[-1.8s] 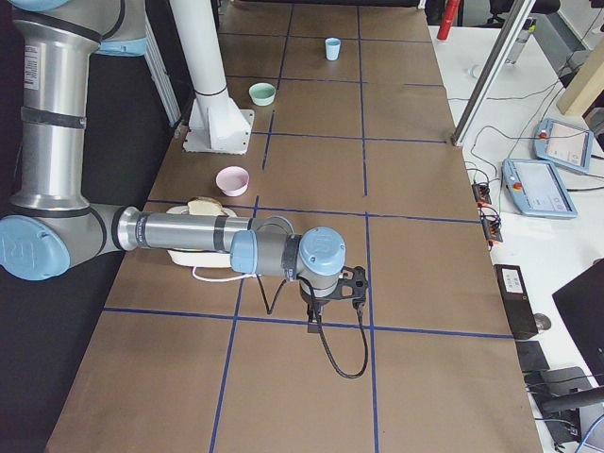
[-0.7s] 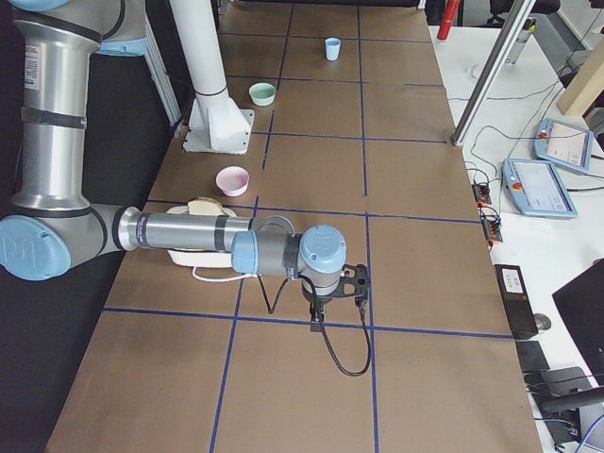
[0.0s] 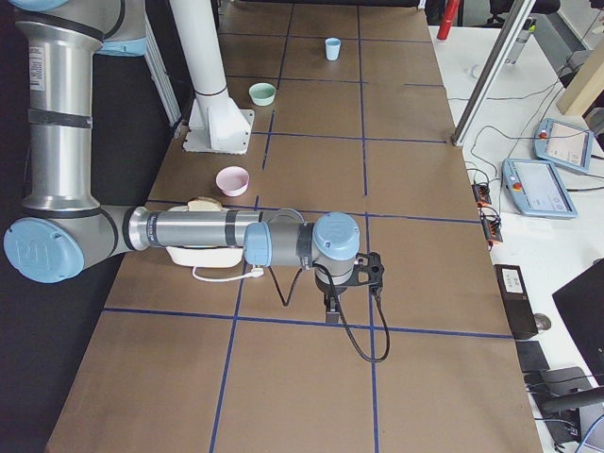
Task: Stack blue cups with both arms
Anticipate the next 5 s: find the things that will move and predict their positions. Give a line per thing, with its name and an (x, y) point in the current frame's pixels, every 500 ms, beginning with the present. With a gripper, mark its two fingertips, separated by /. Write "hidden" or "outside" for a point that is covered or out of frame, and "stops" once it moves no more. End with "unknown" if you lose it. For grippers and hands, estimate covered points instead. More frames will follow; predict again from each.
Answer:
light blue cup: (332, 49) (332, 49) (332, 49) (332, 49) (332, 49) (332, 49) (332, 48) (331, 51) (329, 81) (327, 111) (326, 125)
robot's left gripper: outside outside (338, 1)/(336, 7) (333, 24)/(332, 30) (331, 35)/(331, 41) (329, 43)/(328, 50) (327, 49)/(327, 52) (329, 47)/(329, 47) (330, 73)/(330, 73) (321, 110)/(321, 111) (321, 125)/(321, 126)
robot's right gripper: (331, 281)/(331, 315) (336, 277)/(338, 311) (337, 275)/(340, 309) (338, 272)/(342, 305) (339, 270)/(343, 303) (341, 268)/(345, 301) (341, 266)/(345, 299) stops

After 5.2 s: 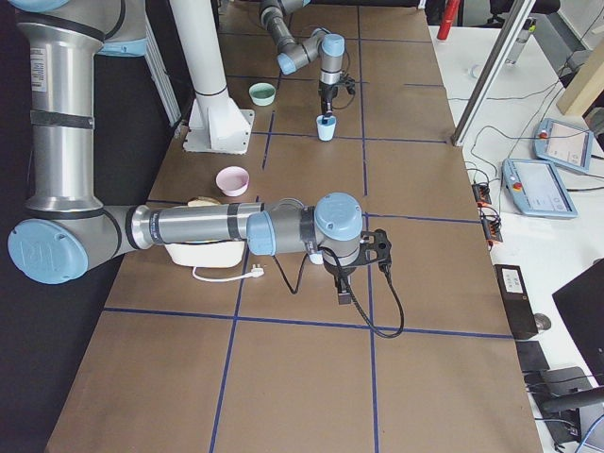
light blue cup: (318, 250) (318, 250) (318, 250) (318, 250) (318, 250) (318, 250) (319, 247) (321, 242) (327, 206) (335, 147) (332, 119)
robot's left gripper: (321, 126)/(321, 126) (320, 124)/(320, 126) (317, 102)/(321, 112) (316, 66)/(319, 75) (315, 34)/(315, 43) (313, 22)/(312, 31) (313, 21)/(312, 30) (313, 20)/(313, 29) (315, 12)/(313, 22) outside/(318, 8) outside/(324, 4)
robot's right gripper: (339, 263)/(343, 296) (339, 262)/(343, 295) (338, 263)/(342, 296) (334, 256)/(337, 287) (329, 238)/(329, 265) (323, 240)/(323, 266) (317, 246)/(317, 267) (317, 254)/(317, 256) (338, 211)/(338, 212) (344, 147)/(343, 147) (325, 120)/(325, 121)

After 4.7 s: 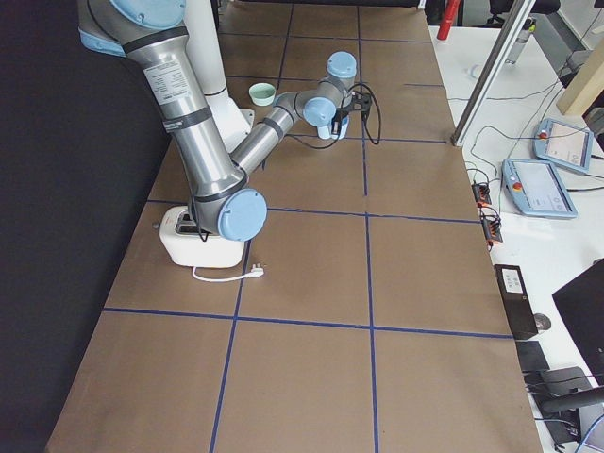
light blue cup: (338, 126) (328, 115) (325, 114) (325, 121) stops
robot's left gripper: outside/(321, 5) outside/(324, 4) outside/(324, 4) outside/(323, 4) outside/(323, 4) outside/(323, 4) outside/(323, 2) outside outside stops
robot's right gripper: (336, 133)/(336, 134) (322, 118)/(322, 119) (326, 114)/(326, 114) (326, 112)/(325, 116) (327, 104)/(325, 119) (336, 110)/(333, 129) (349, 150)/(351, 171) (348, 219)/(355, 245) (339, 253)/(343, 282) (333, 277)/(334, 309) (334, 283)/(333, 317)

